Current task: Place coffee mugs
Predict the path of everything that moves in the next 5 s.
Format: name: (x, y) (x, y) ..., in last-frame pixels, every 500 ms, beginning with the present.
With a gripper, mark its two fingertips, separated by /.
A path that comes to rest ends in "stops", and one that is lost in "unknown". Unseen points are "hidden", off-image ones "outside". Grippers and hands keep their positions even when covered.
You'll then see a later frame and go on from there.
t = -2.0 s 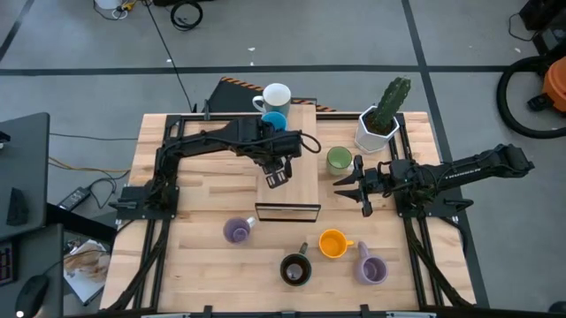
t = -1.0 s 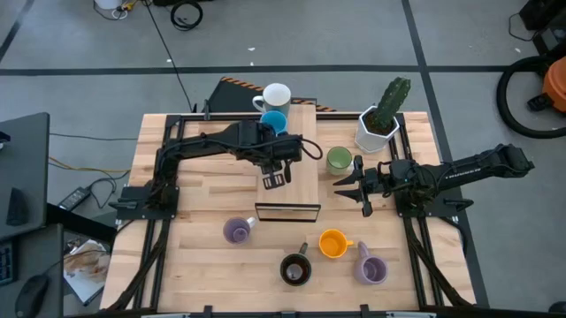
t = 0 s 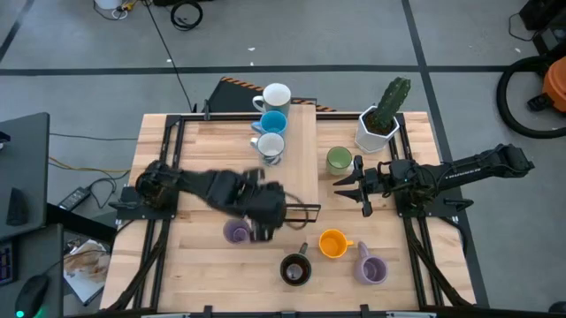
robot's left gripper: (270, 199)/(272, 211) (245, 238)/(250, 249) (248, 232)/(255, 240) (246, 228)/(252, 236) (250, 236)/(252, 238) (239, 241)/(239, 241) (230, 246)/(230, 247) (234, 245)/(235, 251) (241, 237)/(247, 242) (240, 234)/(250, 241) (239, 243)/(245, 252)

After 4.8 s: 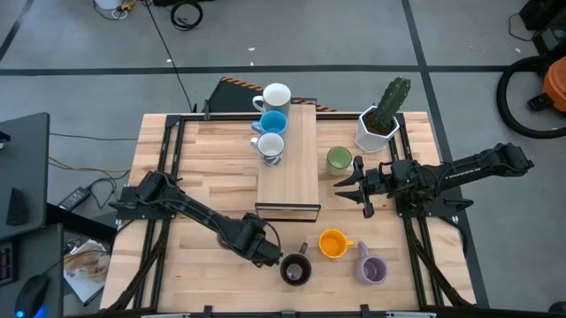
robot's left gripper: (239, 239)/(247, 246) (238, 248)/(238, 259) (240, 249)/(234, 259) (244, 244)/(242, 255) (245, 237)/(253, 243) (247, 240)/(252, 245) (243, 253)/(242, 255) (242, 253)/(242, 257) (242, 250)/(243, 259) (243, 255)/(243, 256) (260, 236)/(260, 237)

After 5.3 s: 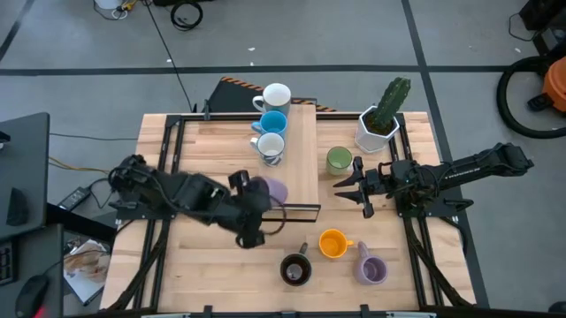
purple mug with white handle: (270, 193) hidden hidden hidden hidden hidden hidden hidden (268, 173) stops
robot's left gripper: (268, 206)/(269, 207) (264, 188)/(264, 188) (264, 194)/(264, 194) (266, 195)/(266, 195) (266, 188)/(267, 194) (267, 181)/(268, 188) (267, 179)/(268, 186) (266, 180)/(267, 188) (266, 174)/(268, 187) (263, 184)/(266, 194) (252, 194)/(253, 203)
robot's right gripper: (335, 194)/(333, 187) (334, 194)/(333, 187) (334, 194)/(333, 186) (334, 194)/(332, 187) (334, 194)/(332, 187) (334, 194)/(332, 187) (334, 194)/(332, 187) (334, 194)/(332, 187) (334, 195)/(332, 188) (333, 195)/(332, 188) (330, 182)/(331, 176)

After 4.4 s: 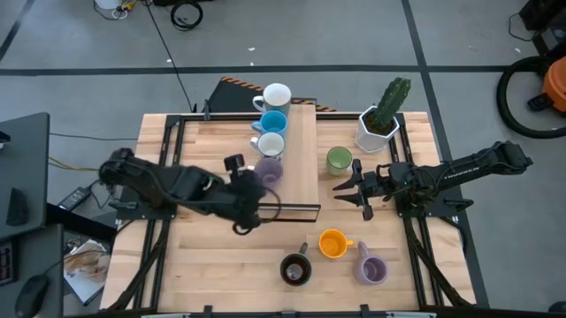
green mug: (339, 161) (339, 161) (339, 161) (339, 161) (339, 161) hidden hidden (329, 125) (315, 110) (310, 108) (309, 106)
robot's left gripper: (263, 179)/(266, 189) (256, 194)/(257, 203) (243, 185)/(245, 195) (232, 178)/(234, 186) stops
robot's right gripper: (334, 197)/(332, 189) (330, 188)/(330, 181) (331, 169)/(334, 163) (332, 175)/(336, 166) (334, 172)/(337, 164) (336, 171)/(337, 168) (336, 163)/(336, 161) (332, 141)/(332, 139) (315, 126)/(314, 124) (307, 125)/(307, 123) (307, 123)/(306, 120)

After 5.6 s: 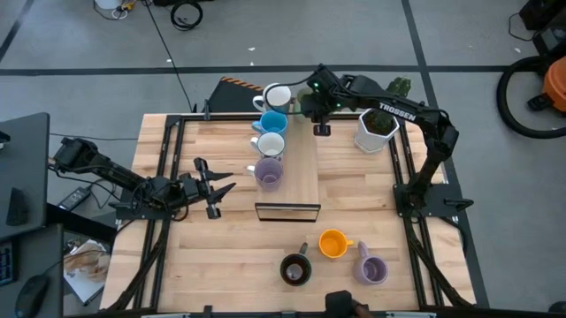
yellow mug: (333, 243) (333, 243) (333, 243) (333, 243) (333, 243) (333, 243) (333, 243) (333, 243) hidden (335, 241) (341, 234)
robot's right gripper: (308, 119)/(308, 111) (307, 120)/(307, 109) (307, 117)/(308, 106) (306, 114)/(308, 104) (308, 113)/(309, 102) (311, 144)/(312, 133) (321, 209)/(322, 196) (328, 251)/(328, 238) (331, 262)/(333, 248) (330, 262)/(331, 251) (330, 255)/(331, 253)

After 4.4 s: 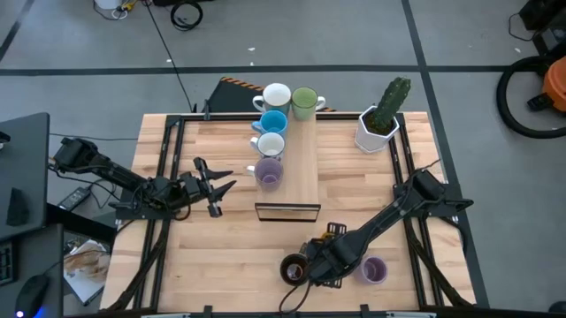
yellow mug: (333, 243) (339, 235) (345, 228) (352, 202) (340, 158) (310, 131) (307, 129) (305, 128) stops
robot's right gripper: (330, 262)/(331, 250) (330, 256)/(330, 253) (343, 244)/(344, 241) (348, 217)/(348, 215) (340, 172)/(340, 170) (313, 140)/(314, 138) (309, 138)/(309, 136) (307, 135)/(307, 133) (302, 138)/(304, 133) (302, 140)/(304, 132) (303, 144)/(306, 133)

